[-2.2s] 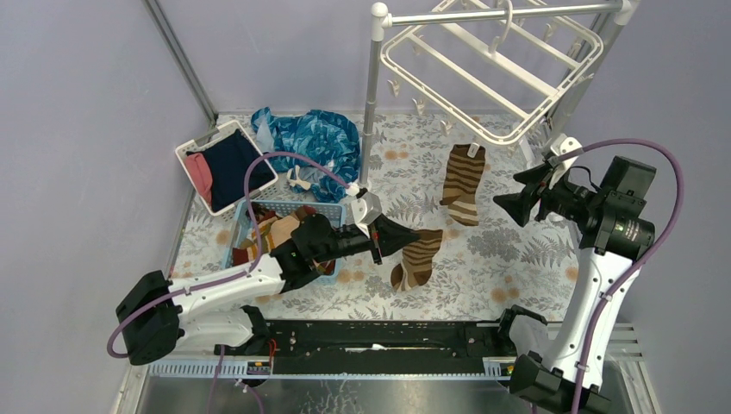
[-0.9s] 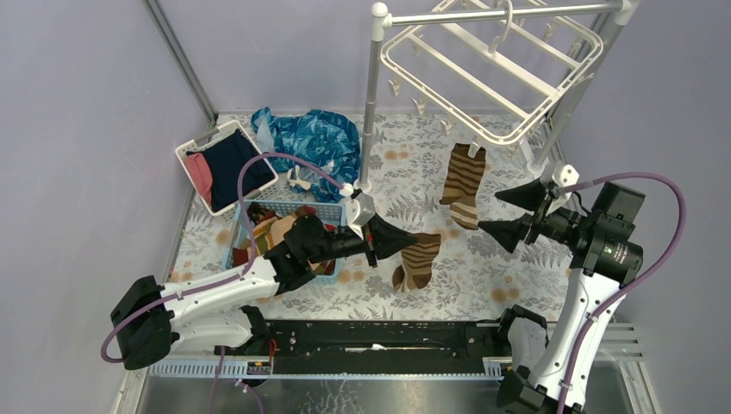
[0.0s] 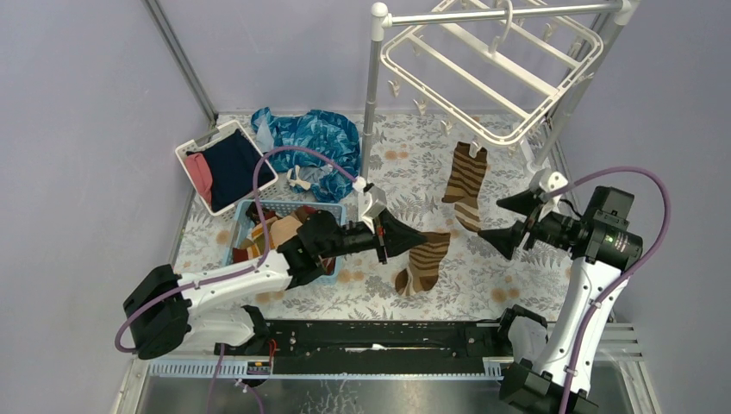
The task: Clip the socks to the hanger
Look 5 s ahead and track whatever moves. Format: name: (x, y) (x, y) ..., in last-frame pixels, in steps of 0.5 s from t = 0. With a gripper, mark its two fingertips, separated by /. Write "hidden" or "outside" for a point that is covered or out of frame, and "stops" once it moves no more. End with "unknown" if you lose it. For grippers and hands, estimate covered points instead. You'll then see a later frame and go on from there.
brown striped sock: (425, 263) (436, 245) (450, 252) (451, 250) (463, 254) (509, 242) (546, 218) (541, 203) (538, 202) (535, 201) (522, 207)
brown striped sock: (465, 185) (459, 181) (469, 183) (469, 182) (476, 182) (476, 186) (478, 187) (481, 186) hidden hidden (459, 179)
robot's left gripper: (430, 242)/(430, 242) (447, 228)/(447, 228) (454, 229)/(454, 229) (457, 231)/(457, 231) (453, 223)/(459, 236) (440, 202)/(452, 237) (468, 200)/(481, 229) (509, 182)/(537, 198) (509, 165)/(544, 174) (481, 155)/(515, 163) (486, 151)/(516, 164)
robot's right gripper: (478, 232)/(496, 203) (467, 255)/(479, 223) (467, 243)/(475, 218) (468, 234)/(470, 226) (471, 231)/(471, 231) (512, 221)/(512, 221) (559, 198)/(559, 198) (552, 187)/(552, 187) (546, 187)/(546, 187) (545, 187)/(545, 187) (532, 193)/(532, 193)

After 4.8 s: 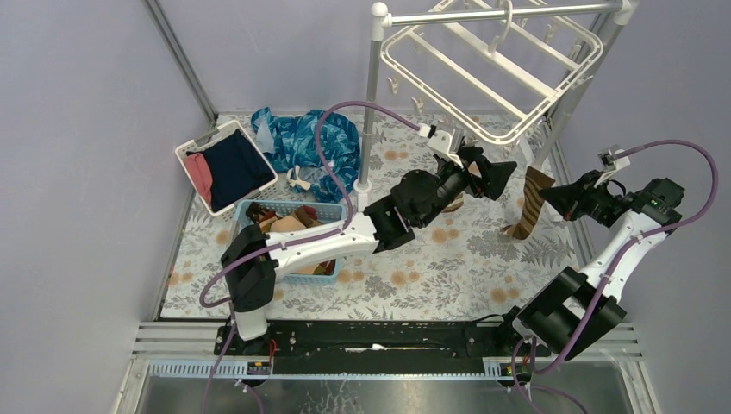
brown striped sock: (530, 205) (511, 210) (508, 212) (508, 212) (507, 213) (505, 213) (504, 213) (498, 212) stops
brown striped sock: (460, 178) (458, 180) (446, 176) (442, 175) (438, 176) (441, 183) (432, 174) (434, 183) (421, 171) (424, 179) (431, 176)
robot's left gripper: (483, 151)/(514, 163) (491, 148)/(519, 158) (495, 140)/(519, 149) (495, 132)/(518, 140) (487, 139)/(513, 150) (481, 124)/(507, 136) (483, 122)/(499, 130) (484, 123)/(500, 130) (472, 122)/(492, 130) stops
robot's right gripper: (540, 191)/(540, 191) (522, 194)/(522, 194) (518, 194)/(518, 194) (517, 196)/(517, 196) (516, 198)/(516, 198) (514, 199)/(514, 199) (514, 200)/(514, 200) (505, 197)/(505, 197) stops

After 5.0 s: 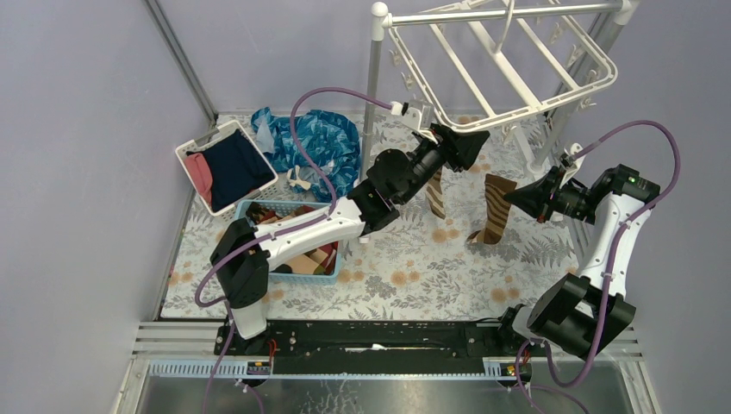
brown striped sock: (495, 210) (493, 210) (489, 207) (478, 203) (466, 199) (460, 204) (462, 199) stops
robot's right gripper: (504, 196)/(504, 196) (503, 196)/(503, 196) (498, 191)/(498, 191) (478, 189)/(478, 189) (472, 185)/(472, 185) (469, 185)/(469, 185) (468, 179)/(468, 179) (468, 179)/(468, 179) (469, 180)/(469, 180) (469, 179)/(469, 179) (471, 173)/(471, 173)

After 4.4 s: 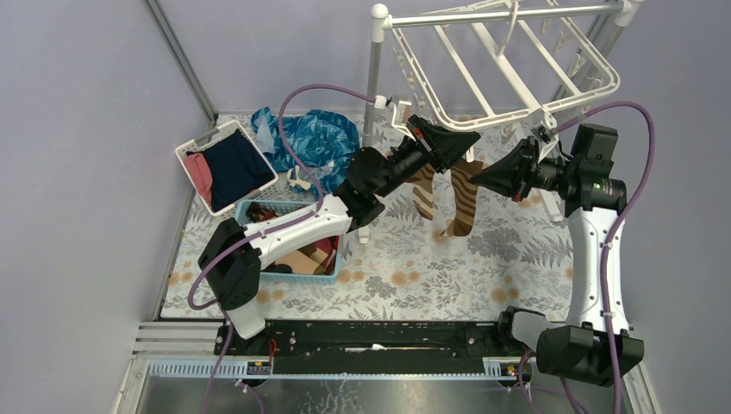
brown striped sock: (463, 199) (463, 198) (464, 196) (465, 195) (464, 189) (462, 181) (463, 180) (465, 180) (467, 180) (468, 181) (461, 182)
robot's left gripper: (474, 130)/(478, 133) (475, 131)/(478, 134) (474, 132)/(477, 135) (471, 131)/(478, 137) (465, 132)/(480, 144) (435, 152)/(455, 167) (387, 204)/(407, 225) (350, 218)/(376, 233) (319, 220)/(351, 228) (310, 226)/(343, 232) (310, 230)/(342, 235)
robot's right gripper: (469, 178)/(469, 178) (470, 175)/(470, 175) (471, 170)/(471, 170) (471, 169)/(471, 169) (470, 174)/(471, 168) (465, 200)/(472, 175) (459, 241)/(469, 211) (460, 257)/(468, 224) (462, 260)/(470, 227) (472, 222)/(490, 199) (470, 196)/(483, 181)

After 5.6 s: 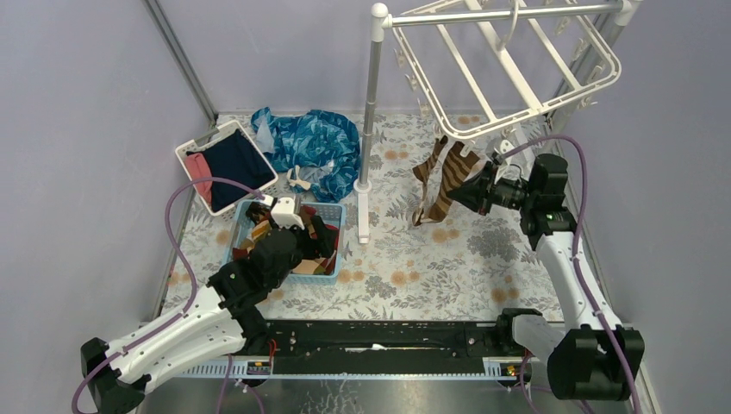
brown striped sock: (450, 183) (440, 168) (432, 155) (433, 156) (434, 157) (436, 159) (437, 160) (438, 162) (440, 163) stops
brown striped sock: (427, 175) (408, 159) (398, 148) (401, 149) (402, 150) (404, 151) (405, 152) (406, 153) stops
tan sock with colored stripes: (283, 232) (283, 232) (283, 232) (288, 234) (295, 237) (301, 240) (307, 242) (313, 245) (319, 248) (326, 250) (332, 253)
robot's left gripper: (312, 231)/(339, 234) (311, 233)/(338, 235) (305, 234)/(324, 233) (289, 236)/(306, 231) (299, 232)/(299, 232) (306, 207)/(306, 207) (331, 203)/(331, 203) (406, 226)/(406, 226) (435, 245)/(435, 245) (404, 243)/(414, 255) (401, 292)/(407, 288)
robot's right gripper: (445, 193)/(446, 192) (419, 213)/(423, 201) (437, 252)/(441, 217) (439, 255)/(443, 221) (441, 260)/(443, 226) (440, 271)/(437, 237) (438, 280)/(429, 244) (436, 275)/(426, 236) (430, 260)/(426, 237) (428, 247)/(427, 246) (425, 233)/(425, 233)

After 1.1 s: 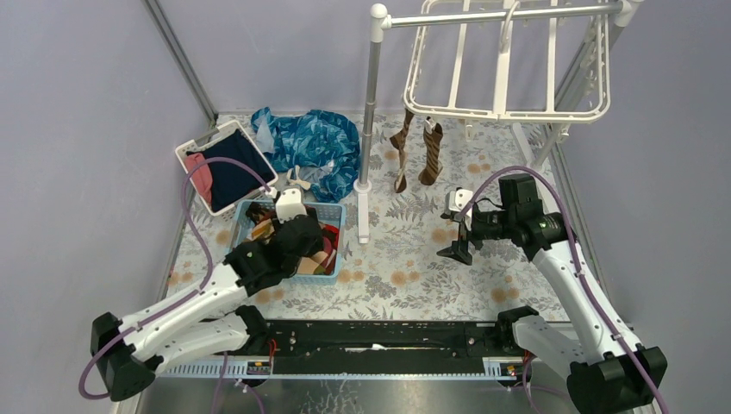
brown striped sock: (432, 154) (433, 156) (434, 157) (436, 159) (437, 160) (438, 162) (440, 163) (441, 165) (442, 166) stops
brown striped sock: (400, 148) (401, 149) (402, 150) (404, 151) (405, 152) (406, 153) (408, 154) (409, 156) stops
tan sock with colored stripes: (283, 232) (289, 235) (296, 237) (302, 240) (308, 243) (314, 245) (320, 248) (326, 251) (333, 253) (339, 256) (345, 259)
blue sock basket: (286, 241) (284, 242) (283, 242) (281, 242) (280, 242) (278, 242) (277, 242) (275, 243) stops
robot's left gripper: (302, 234)/(321, 232) (290, 234)/(305, 230) (299, 229)/(299, 229) (309, 206)/(309, 206) (342, 204)/(342, 204) (414, 232)/(414, 232) (435, 244)/(435, 244) (395, 247)/(405, 260) (403, 291)/(408, 285) (421, 277)/(413, 256) (416, 265)/(406, 245)
robot's right gripper: (437, 253)/(441, 218) (439, 255)/(442, 221) (441, 261)/(442, 227) (439, 273)/(435, 238) (437, 280)/(428, 243) (436, 274)/(426, 235) (429, 254)/(426, 241) (428, 246)/(427, 246) (425, 232)/(425, 231) (424, 227)/(424, 227) (424, 235)/(424, 235)

